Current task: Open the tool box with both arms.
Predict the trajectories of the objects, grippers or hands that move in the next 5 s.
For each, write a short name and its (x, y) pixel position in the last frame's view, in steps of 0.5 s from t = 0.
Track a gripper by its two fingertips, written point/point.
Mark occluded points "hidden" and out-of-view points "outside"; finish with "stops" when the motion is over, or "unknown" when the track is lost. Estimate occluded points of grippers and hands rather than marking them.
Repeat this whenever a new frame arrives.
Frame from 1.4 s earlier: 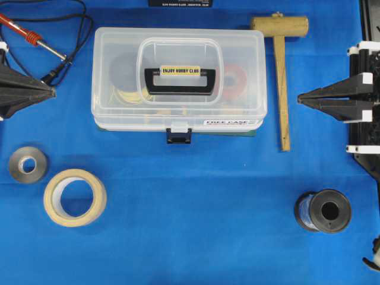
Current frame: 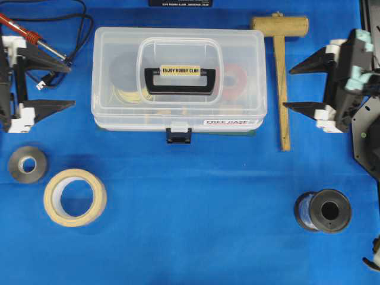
clear plastic tool box lid: (179, 74) (179, 74) (179, 74) (180, 68) (180, 62) (180, 40) (179, 18) (180, 6) stops
robot's left gripper: (71, 65)/(76, 107) (89, 63)/(96, 105) (90, 62)/(97, 104) (85, 48)/(93, 92) (82, 36)/(91, 81) (72, 5)/(88, 51) outside/(91, 28) outside outside outside outside
robot's right gripper: (285, 108)/(294, 71) (267, 105)/(276, 68) (264, 104)/(273, 67) (268, 95)/(278, 56) (271, 87)/(282, 47) (271, 62)/(287, 23) (273, 33)/outside (268, 6)/outside outside outside outside

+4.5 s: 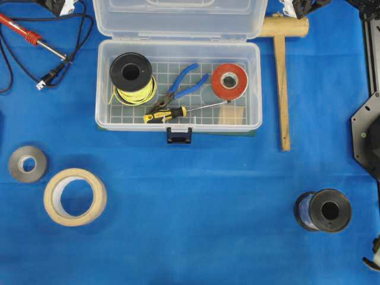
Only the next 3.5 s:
robot's left gripper: outside outside outside outside/(98, 39) (94, 62)/(98, 109) (70, 65)/(71, 113) (48, 74)/(49, 120) (48, 77)/(49, 122)
robot's right gripper: outside outside outside (261, 38)/(281, 3) (250, 114)/(254, 71) (281, 119)/(284, 75) (304, 126)/(307, 85) (304, 126)/(307, 85)

